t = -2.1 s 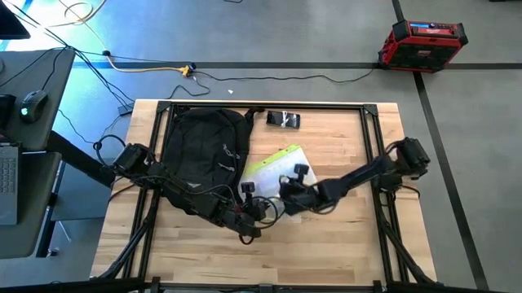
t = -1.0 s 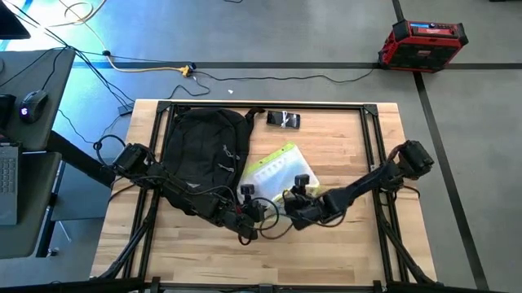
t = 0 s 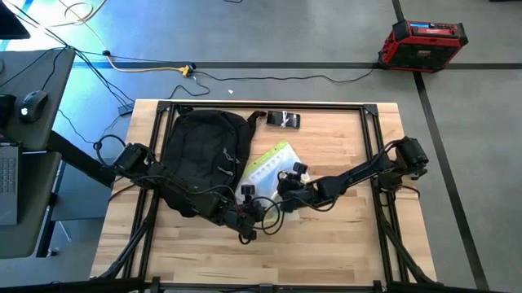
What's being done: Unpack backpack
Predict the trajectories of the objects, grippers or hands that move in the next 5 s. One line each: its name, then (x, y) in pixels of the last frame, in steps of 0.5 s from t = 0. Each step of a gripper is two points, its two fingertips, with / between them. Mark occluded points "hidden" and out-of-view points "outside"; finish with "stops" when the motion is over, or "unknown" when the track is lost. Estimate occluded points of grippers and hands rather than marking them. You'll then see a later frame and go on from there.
translucent zipper pouch with lime trim: (272, 181) (275, 183) (278, 184) (278, 184) (280, 184) (282, 184) (285, 184) (282, 189) (277, 195) stops
robot's left gripper: (266, 209)/(266, 209) (264, 212)/(264, 212) (262, 214)/(262, 214) (262, 213)/(262, 213) (262, 212)/(262, 212) (263, 188)/(263, 188) (270, 198)/(270, 198) (287, 215)/(287, 215) (284, 214)/(284, 222) (268, 200)/(268, 209) (264, 193)/(265, 200)
robot's right gripper: (278, 183)/(280, 178) (278, 196)/(279, 190) (310, 210)/(307, 206) (328, 184)/(323, 180) (316, 190)/(312, 184) (313, 211)/(313, 211) (311, 215)/(311, 215) (314, 178)/(314, 178) (312, 181)/(314, 175) (320, 219)/(320, 209) (306, 202)/(306, 195)

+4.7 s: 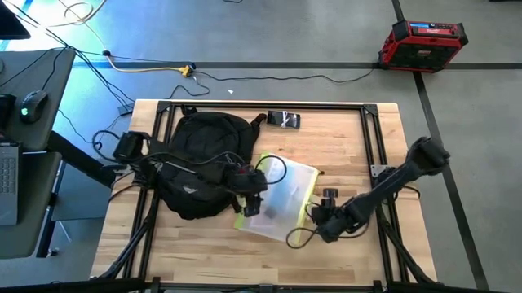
translucent zipper pouch with lime trim: (277, 198) (277, 196) (284, 208) (285, 216) (285, 217) (286, 218) (286, 218) (286, 218) (284, 219) stops
robot's left gripper: (261, 191)/(262, 199) (267, 195)/(268, 202) (275, 214)/(276, 221) (276, 240)/(276, 246) (279, 202)/(280, 209) (279, 170)/(280, 175) stops
robot's right gripper: (318, 218)/(318, 209) (294, 195)/(295, 188) (298, 192)/(298, 185) (301, 200)/(300, 193) (325, 190)/(327, 183) (317, 191)/(321, 185) (311, 199)/(315, 194) (305, 196)/(308, 190) (307, 193)/(311, 188) (294, 210)/(295, 204) (317, 211)/(320, 206)

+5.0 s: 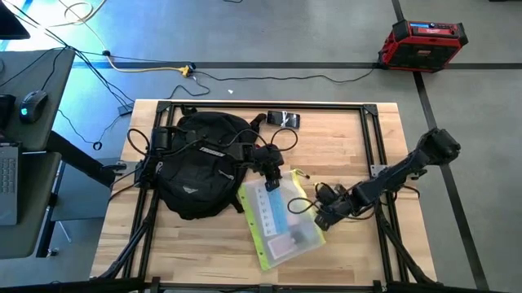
translucent zipper pouch with lime trim: (281, 220) (279, 219) (277, 219) (274, 219) (268, 217) (261, 214) (259, 213) (259, 213) (259, 213) (260, 214) (264, 215)
robot's left gripper: (278, 173)/(280, 178) (279, 172)/(280, 178) (279, 172)/(281, 178) (279, 172)/(281, 178) (279, 172)/(281, 178) (279, 173)/(281, 178) (280, 172)/(281, 178) (285, 169)/(284, 176) (290, 167)/(289, 174) stops
robot's right gripper: (317, 211)/(320, 206) (305, 228)/(306, 223) (303, 220)/(304, 213) (314, 236)/(313, 229) (301, 233)/(300, 226) (288, 221)/(288, 214) (306, 216)/(308, 209) (294, 248)/(295, 237) (280, 255)/(285, 244) (289, 249)/(289, 249) (293, 249)/(293, 249)

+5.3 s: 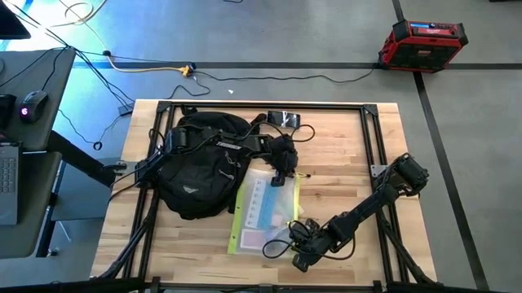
translucent zipper pouch with lime trim: (264, 213) (268, 216) (274, 216) (276, 216) (278, 215) (277, 217) (277, 227) (277, 238) stops
robot's left gripper: (290, 175)/(289, 179) (289, 173)/(289, 173) (283, 166)/(283, 166) (293, 167)/(292, 175) (297, 173)/(297, 182) (296, 176)/(296, 176) (280, 181)/(280, 181) (262, 190)/(262, 190) (265, 179)/(266, 186) (269, 181)/(271, 187) (269, 186)/(270, 192)
robot's right gripper: (293, 249)/(293, 249) (302, 242)/(302, 242) (309, 238)/(309, 238) (307, 240)/(307, 240) (306, 240)/(306, 240) (307, 242)/(307, 242) (323, 245)/(323, 245) (327, 235)/(327, 235) (324, 234)/(324, 234) stops

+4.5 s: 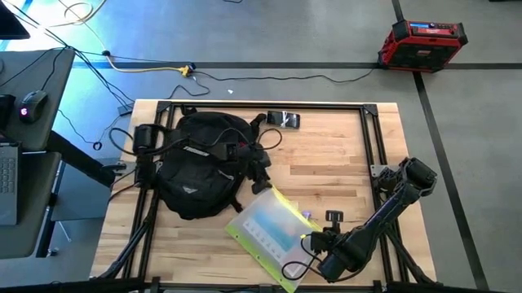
translucent zipper pouch with lime trim: (275, 237) (274, 237) (274, 238) (273, 238) (273, 230) (273, 221) (268, 205) (265, 194) (260, 186) (264, 199) (269, 205)
robot's left gripper: (269, 181)/(271, 187) (269, 186)/(270, 192) (264, 188)/(265, 195) (265, 193)/(265, 197) (274, 179)/(274, 179) (264, 175)/(264, 175) (248, 188)/(248, 188) (237, 192)/(237, 192) (232, 192)/(232, 192) (232, 212)/(232, 212) (236, 211)/(236, 211)
robot's right gripper: (323, 235)/(323, 235) (322, 235)/(322, 235) (322, 236)/(322, 236) (321, 235)/(321, 235) (324, 222)/(324, 222) (324, 205)/(324, 205) (315, 194)/(315, 194) (307, 180)/(307, 180) (304, 174)/(304, 174) (305, 179)/(305, 179) (312, 184)/(312, 184)

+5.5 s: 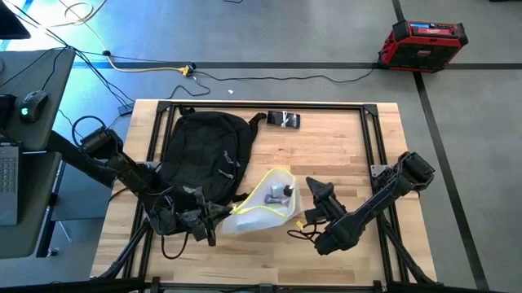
translucent zipper pouch with lime trim: (263, 205) (256, 215) (250, 223) (250, 227) (251, 226) (251, 226) (255, 223) (260, 220) stops
robot's left gripper: (234, 212)/(234, 212) (233, 224)/(233, 224) (233, 232)/(233, 232) (232, 232)/(232, 232) (232, 227)/(232, 227) (232, 224)/(232, 224) (230, 216)/(231, 223) (243, 217)/(242, 225) (241, 214)/(241, 220) (240, 212)/(240, 218) (241, 212)/(241, 213)
robot's right gripper: (308, 179)/(307, 178) (297, 195)/(299, 186) (258, 227)/(255, 216) (245, 241)/(239, 227) (238, 232)/(235, 219) (236, 220)/(236, 220) (243, 217)/(243, 217) stops

